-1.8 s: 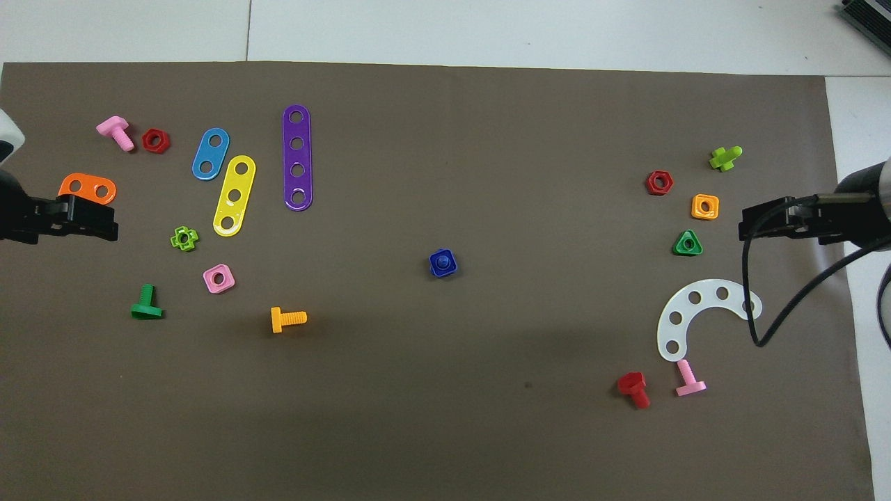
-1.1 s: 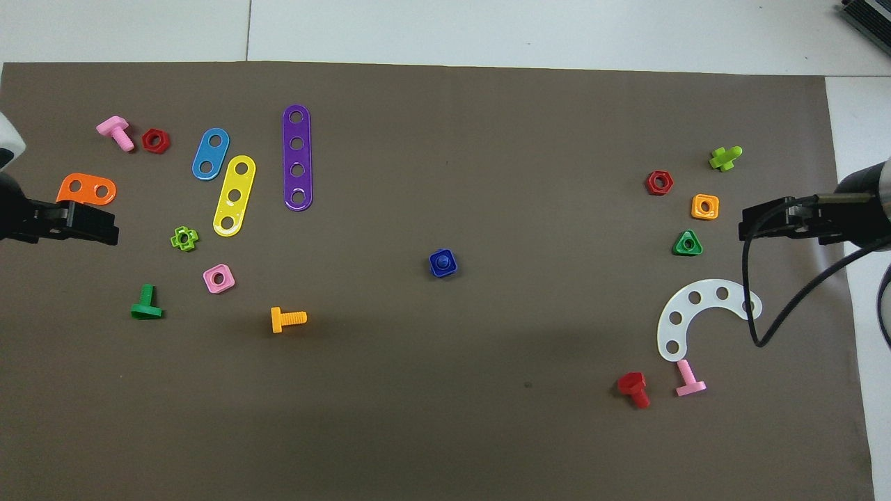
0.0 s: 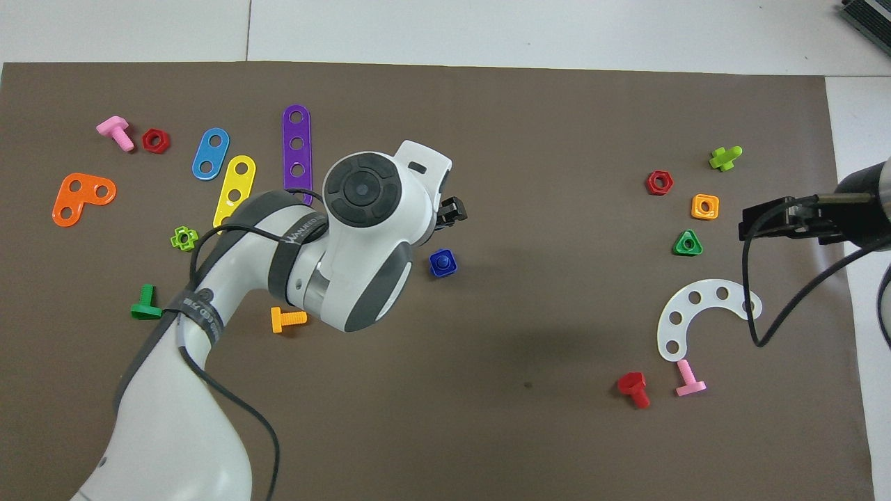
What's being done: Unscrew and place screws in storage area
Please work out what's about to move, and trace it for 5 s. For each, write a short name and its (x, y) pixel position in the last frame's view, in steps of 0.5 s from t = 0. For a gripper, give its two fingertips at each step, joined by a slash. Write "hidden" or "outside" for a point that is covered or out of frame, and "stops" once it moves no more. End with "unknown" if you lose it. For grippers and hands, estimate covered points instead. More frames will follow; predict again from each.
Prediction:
blue square nut: (443, 262) (443, 262) (443, 262) hidden hidden (368, 225) (297, 232) (289, 259) stops
robot's left gripper: (445, 217)/(395, 235) (464, 235)/(422, 249) (458, 246)/(423, 257) (456, 253)/(433, 260) (451, 250)/(428, 257) (375, 200)/(352, 210) (308, 228)/(284, 230) (298, 252)/(275, 250) (284, 246)/(237, 243) (160, 245)/(96, 243) (80, 245)/(1, 244)
robot's right gripper: (824, 234)/(747, 231) (824, 234)/(747, 231) (824, 234)/(747, 231) (824, 234)/(747, 231) (824, 234)/(747, 231) (824, 234)/(747, 231) (824, 234)/(748, 231) (787, 225)/(718, 224) (635, 223)/(578, 220) (514, 236)/(465, 231) (480, 242)/(441, 242)

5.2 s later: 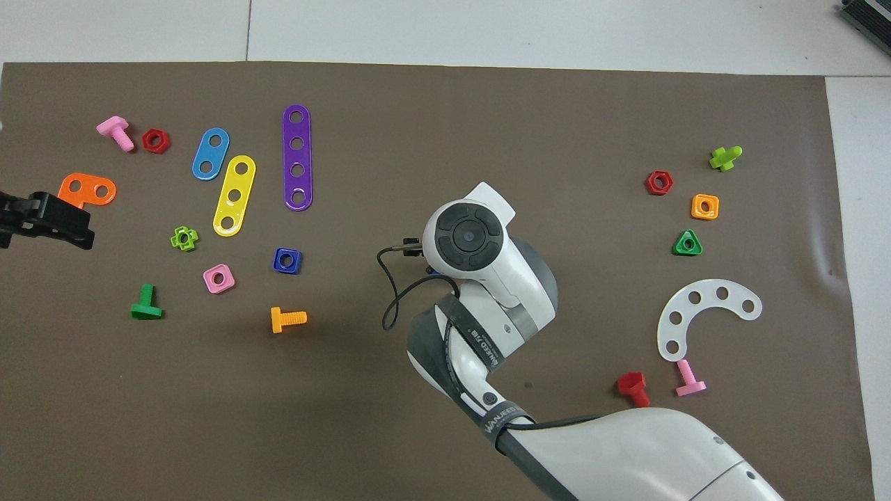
blue triangular-head screw: (443, 264) hidden hidden hidden (559, 240) (595, 239) (622, 241) stops
robot's left gripper: (85, 237)/(6, 237) (83, 217)/(4, 217) (72, 210)/outside (62, 214)/outside (4, 224)/outside (25, 221)/outside (39, 222)/outside (53, 230)/outside stops
robot's right gripper: (470, 247)/(435, 248) (464, 257)/(436, 259) (462, 260)/(440, 261) (473, 246)/(463, 246) (593, 233)/(582, 231) (637, 233)/(627, 231) (639, 236)/(626, 234) (677, 216)/(626, 208) (763, 205)/(697, 196) (830, 212)/(750, 201) (828, 223)/(748, 213)

